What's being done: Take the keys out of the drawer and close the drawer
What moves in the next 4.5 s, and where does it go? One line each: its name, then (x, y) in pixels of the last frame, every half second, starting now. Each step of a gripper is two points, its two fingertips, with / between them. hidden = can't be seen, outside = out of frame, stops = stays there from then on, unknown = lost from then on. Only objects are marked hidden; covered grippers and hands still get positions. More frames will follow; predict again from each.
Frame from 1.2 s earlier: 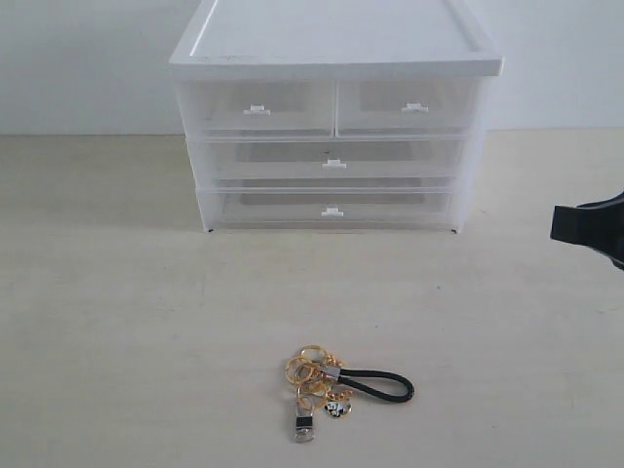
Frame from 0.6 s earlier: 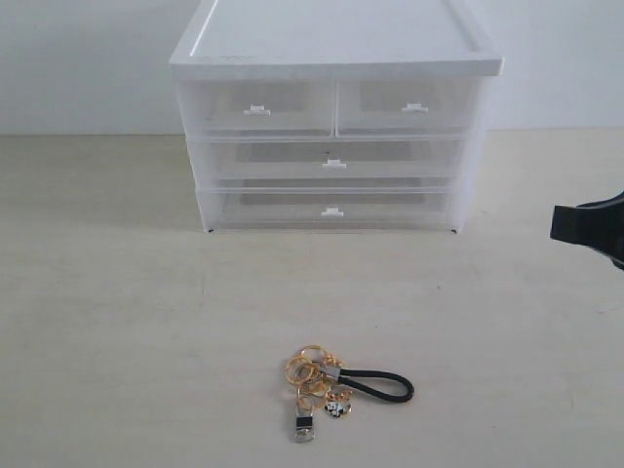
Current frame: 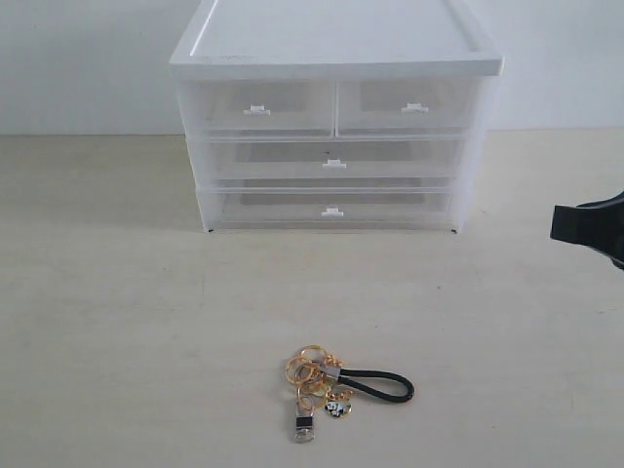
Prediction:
robot's right gripper: (585, 220)/(585, 220) (585, 220)/(585, 220) (585, 220)/(586, 220) outside outside outside outside outside stops

